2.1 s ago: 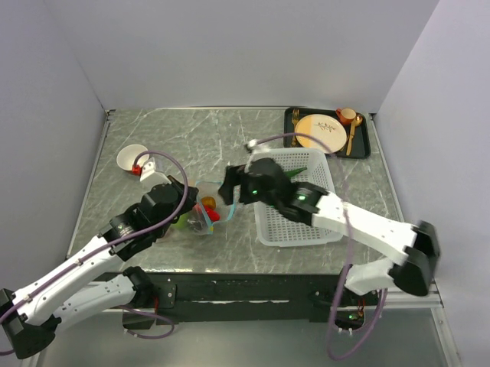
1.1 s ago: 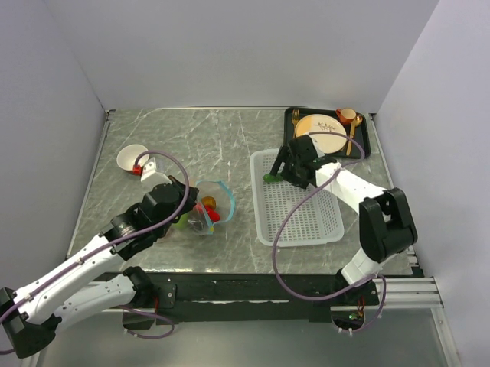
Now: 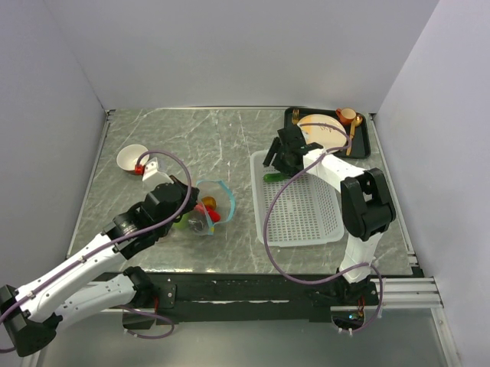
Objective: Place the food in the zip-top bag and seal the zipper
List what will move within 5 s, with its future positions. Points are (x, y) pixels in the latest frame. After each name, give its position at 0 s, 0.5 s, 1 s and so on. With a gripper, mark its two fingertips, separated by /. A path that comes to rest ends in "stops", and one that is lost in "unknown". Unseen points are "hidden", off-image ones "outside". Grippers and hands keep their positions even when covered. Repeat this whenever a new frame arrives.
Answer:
green chili pepper: (284, 175) (284, 175) (288, 177) (291, 183) (290, 185) (291, 188) (291, 191) stops
robot's right gripper: (266, 165)/(284, 174) (269, 173)/(286, 181) (273, 181)/(283, 186) (276, 187)/(288, 190) (277, 192)/(293, 194) (273, 189)/(288, 195) (278, 194)/(285, 196) (279, 207)/(286, 207) (280, 208)/(292, 207) (283, 208)/(284, 208) (279, 205)/(290, 205)

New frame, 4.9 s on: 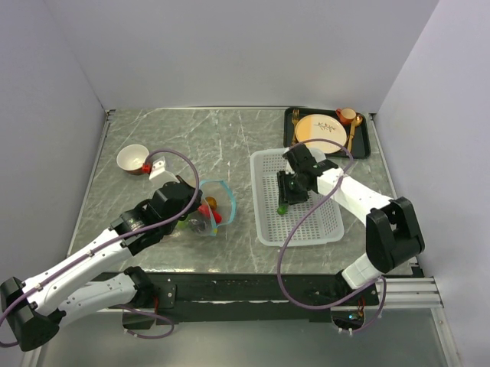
green chili pepper: (290, 194) hidden hidden hidden hidden (216, 215) (215, 210) (214, 207) (215, 211) stops
robot's left gripper: (199, 191)/(200, 191) (198, 191)/(198, 190) (197, 191)/(198, 190) (200, 192)/(200, 191) (199, 191)/(200, 191) (204, 194)/(205, 194) (203, 193)/(204, 193) (199, 192)/(200, 191) (189, 192)/(194, 190) (187, 198)/(192, 195) (193, 218)/(196, 216)
robot's right gripper: (279, 204)/(289, 204) (281, 211)/(291, 211) (281, 205)/(289, 205) (254, 216)/(260, 213) (238, 242)/(242, 237) (223, 230)/(227, 224) (222, 207)/(227, 204) (212, 219)/(216, 216) (206, 220)/(218, 214) (212, 211)/(227, 206) (221, 218)/(234, 218)

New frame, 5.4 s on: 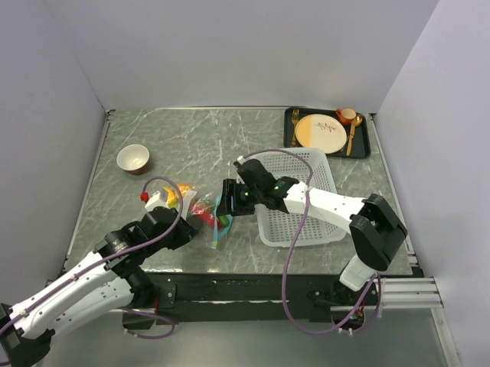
robot's left gripper: (194, 233)/(197, 231) (192, 236)/(195, 234) (193, 239)/(197, 237) (199, 245)/(210, 237) (212, 241)/(222, 231) (210, 236)/(217, 228) (208, 222)/(218, 212) (216, 214)/(231, 208) (224, 206)/(240, 203) (214, 203)/(229, 201) (220, 203)/(235, 202)
robot's right gripper: (217, 214)/(230, 214) (216, 215)/(229, 216) (217, 209)/(217, 209) (208, 194)/(208, 194) (212, 199)/(212, 199) (212, 200)/(212, 200) (212, 202)/(223, 202) (242, 174)/(260, 178) (273, 166)/(292, 173) (285, 166)/(303, 174) (286, 167)/(304, 175)

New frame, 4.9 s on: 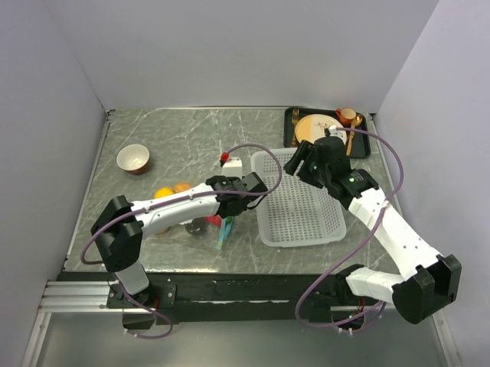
green chili pepper: (224, 213) (224, 213) (225, 208) (227, 202) (224, 191) (220, 190) (222, 192) (205, 171) (203, 186) (204, 207) hidden
clear zip-top bag with blue zipper: (194, 213) (194, 213) (199, 210) (204, 205) (203, 202) (200, 202) (201, 203) (214, 185) (209, 192) (200, 204) (210, 209)
robot's left gripper: (218, 203)/(234, 202) (221, 204)/(230, 204) (222, 204)/(222, 204) (202, 176)/(202, 176) (191, 176)/(191, 176) (190, 176)/(190, 176) (190, 177)/(190, 177) (185, 174)/(185, 174) (161, 159)/(161, 159) (197, 183)/(197, 183) (230, 191)/(234, 191)
robot's right gripper: (286, 166)/(304, 175) (288, 168)/(306, 177) (288, 168)/(306, 177) (268, 173)/(282, 178) (233, 197)/(246, 198) (230, 189)/(243, 190) (234, 187)/(239, 187) (216, 165)/(216, 165) (212, 164)/(212, 164) (223, 198)/(223, 198) (235, 201)/(235, 201)

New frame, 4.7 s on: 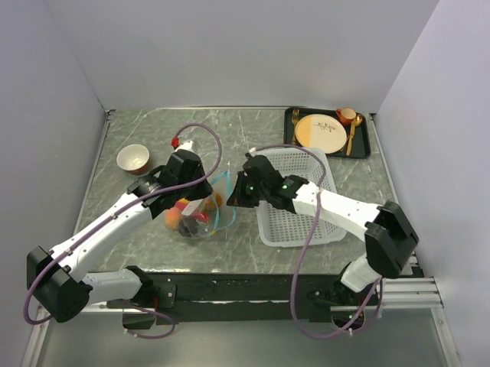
clear zip-top bag with blue zipper: (201, 206) (213, 209) (216, 205) (217, 204) stops
robot's left gripper: (211, 190)/(211, 190) (228, 195)/(246, 193) (201, 210)/(221, 201) (214, 232)/(225, 217) (225, 240)/(231, 227) (227, 233)/(230, 228) (229, 231)/(229, 231) (228, 230)/(228, 230) (231, 230)/(231, 230) stops
robot's right gripper: (228, 202)/(228, 202) (236, 199)/(236, 199) (242, 193)/(242, 193) (242, 192)/(242, 192) (243, 192)/(243, 192) (242, 192)/(243, 192) (240, 193)/(244, 194) (257, 189)/(270, 193) (241, 229)/(251, 233) (236, 231)/(242, 234) (237, 232)/(240, 233)

